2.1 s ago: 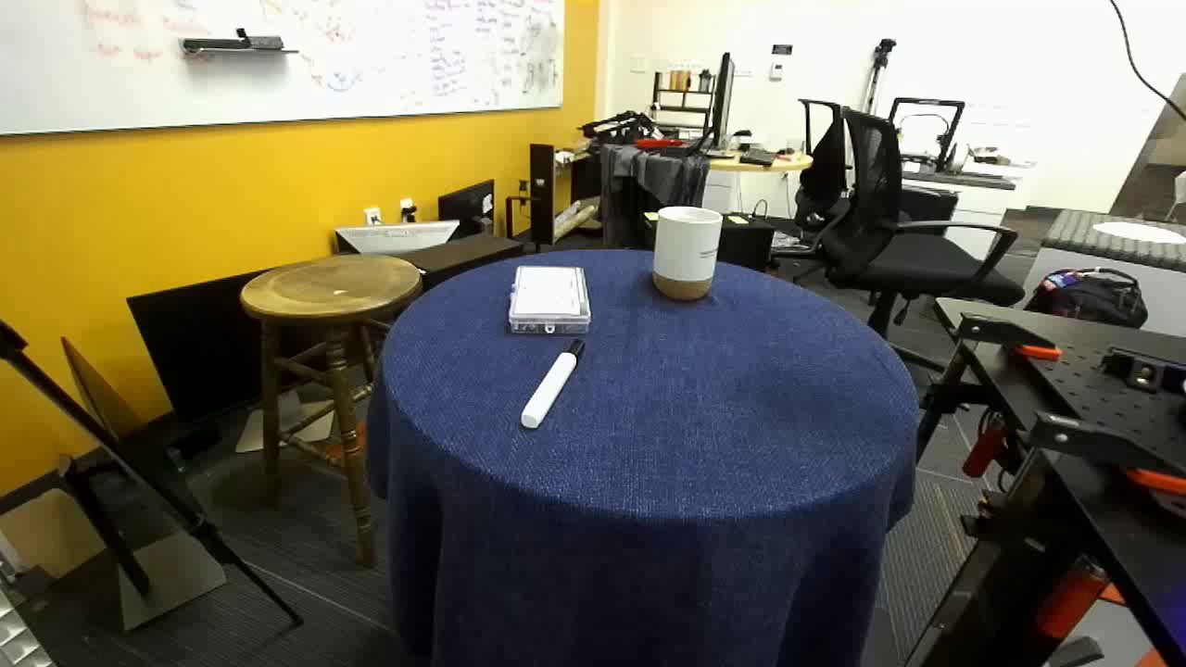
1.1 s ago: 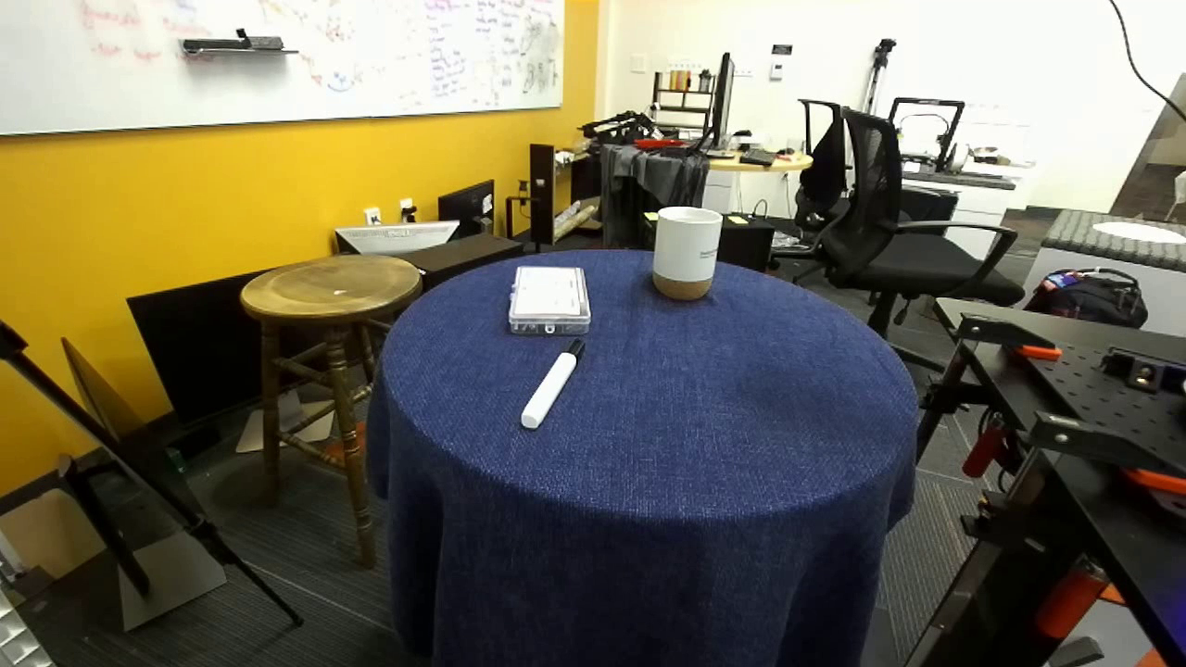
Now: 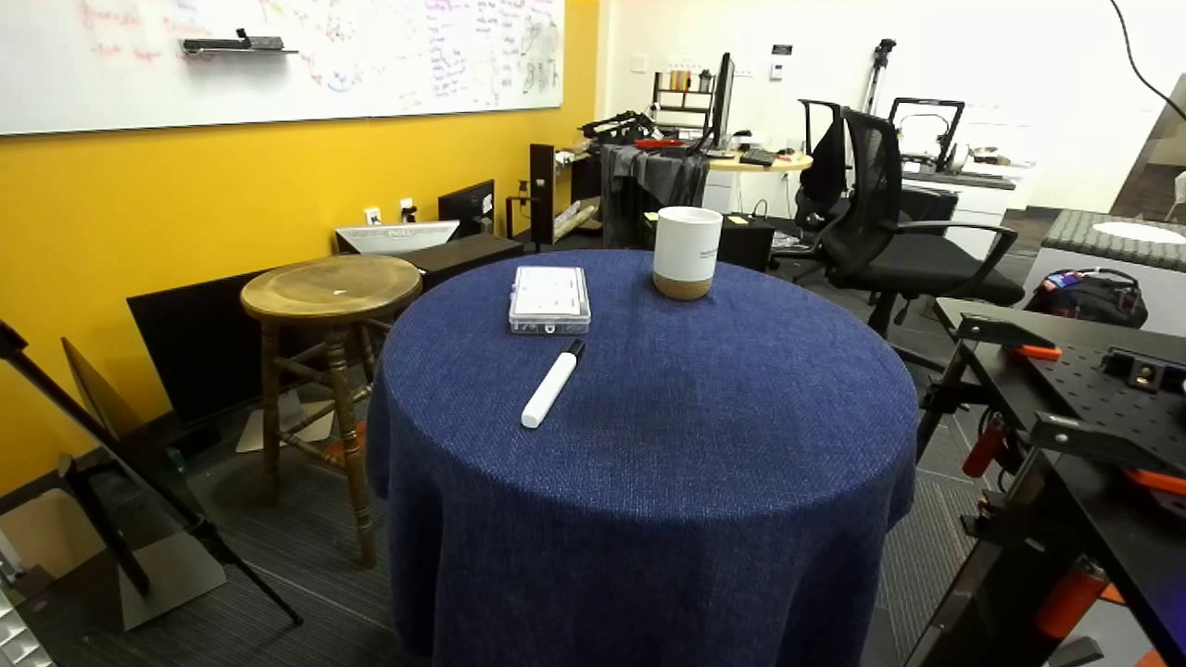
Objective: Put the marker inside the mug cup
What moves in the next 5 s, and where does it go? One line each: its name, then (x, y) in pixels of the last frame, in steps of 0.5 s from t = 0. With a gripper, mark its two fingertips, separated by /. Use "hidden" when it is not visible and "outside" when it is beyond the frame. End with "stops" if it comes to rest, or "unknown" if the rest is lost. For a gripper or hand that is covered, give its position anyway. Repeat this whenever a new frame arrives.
gripper: outside outside outside outside (682, 10)/outside (636, 51)/outside (565, 97)/(441, 20) (581, 158)/(467, 112) (588, 180)/(477, 145) (594, 201)/(487, 170) (613, 275)/(515, 255)

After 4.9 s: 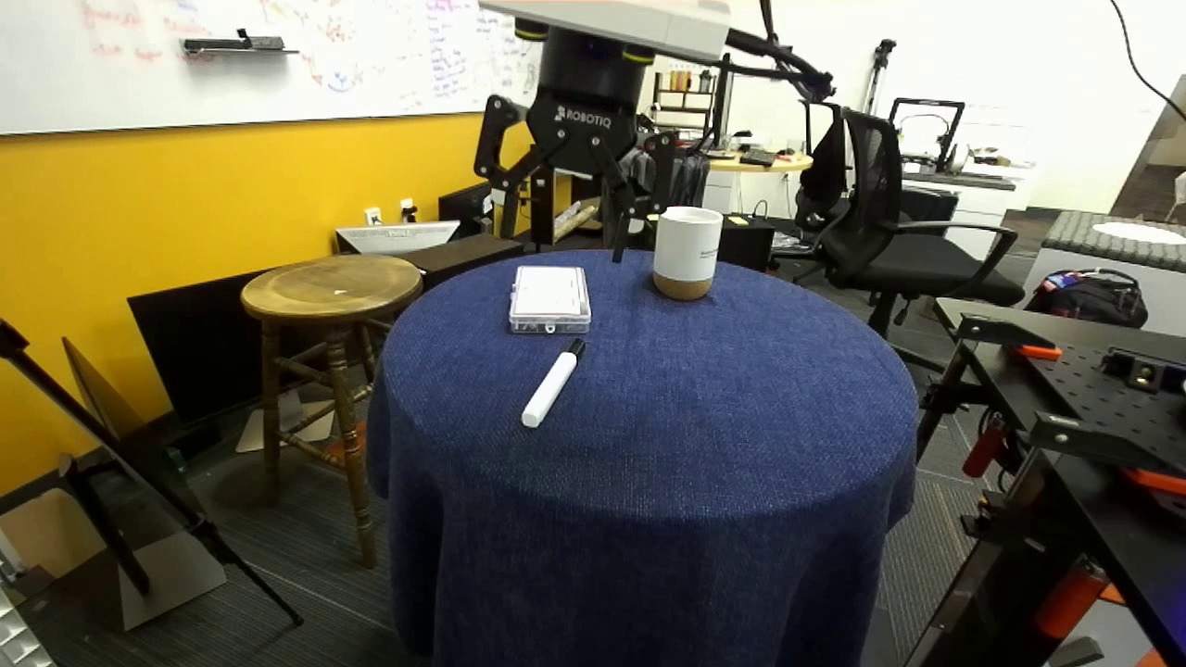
white marker with black cap: (552, 384) (552, 384) (552, 384) (552, 384) (552, 384) (552, 384) (552, 384) (537, 381) (529, 378) (527, 372) (534, 332)
gripper: (610, 258)/(510, 236) (609, 311)/(516, 290) (604, 348)/(515, 327) (588, 362)/(503, 341) (580, 379)/(496, 358) (572, 386)/(499, 368) (567, 391)/(503, 375) (548, 392)/(517, 384) (541, 391)/(523, 387) (539, 386)/(521, 381) (544, 345)/(525, 340)

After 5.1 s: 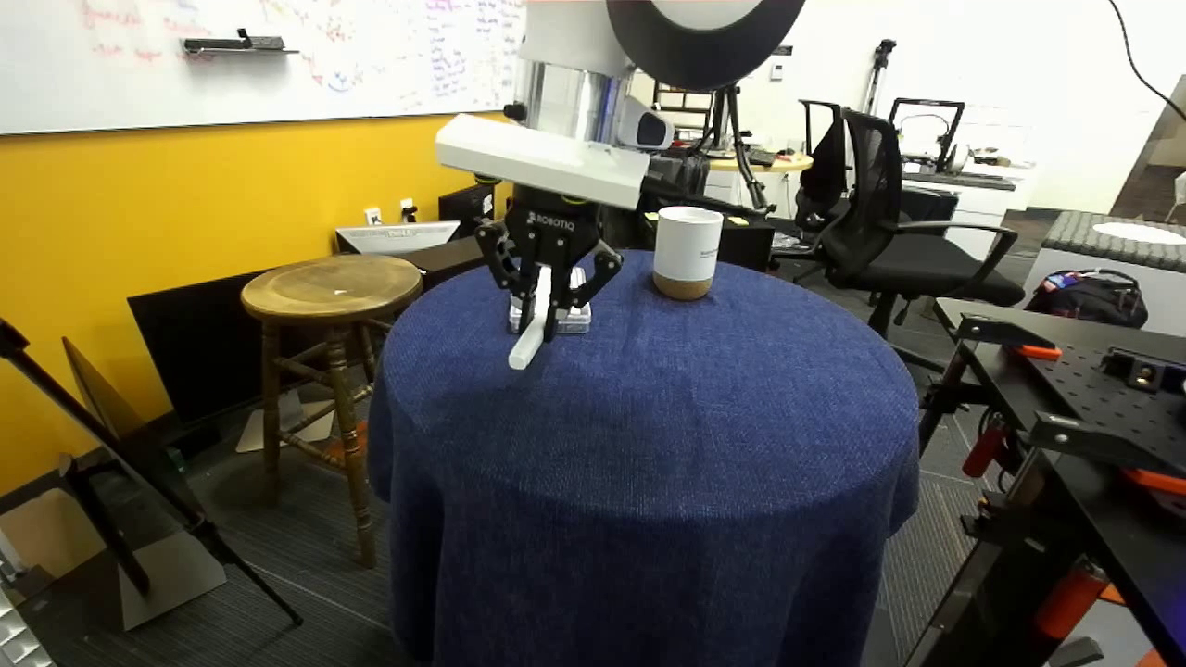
white marker with black cap: (536, 326) (558, 265) (587, 208) (634, 163) (665, 128) (681, 105) (699, 103) (719, 105) (717, 113) (704, 131) (699, 152)
gripper: (546, 337)/(528, 332) (566, 278)/(547, 273) (596, 219)/(578, 213) (644, 172)/(626, 168) (677, 134)/(659, 130) (690, 111)/(674, 107) (706, 112)/(691, 109) (724, 112)/(709, 110) (726, 119)/(712, 117) (712, 134)/(698, 133) (705, 158)/(692, 157)

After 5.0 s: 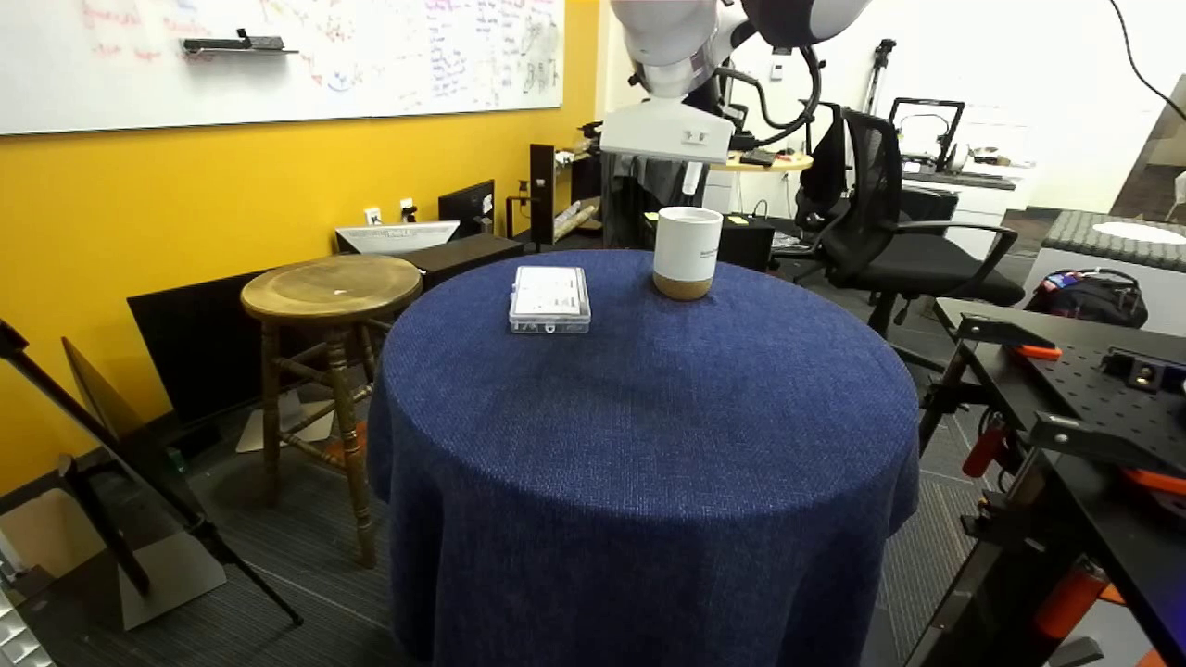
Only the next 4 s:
white marker with black cap: (699, 152) (694, 175) (691, 198) (693, 224) stops
gripper: (705, 158)/(692, 157) (707, 179)/(693, 178) (720, 185)/(674, 182) (725, 172)/(663, 169) (715, 141)/(652, 132) (677, 135)/(615, 108) (630, 146)/(572, 101) (595, 159)/(541, 103) (585, 167)/(531, 109)

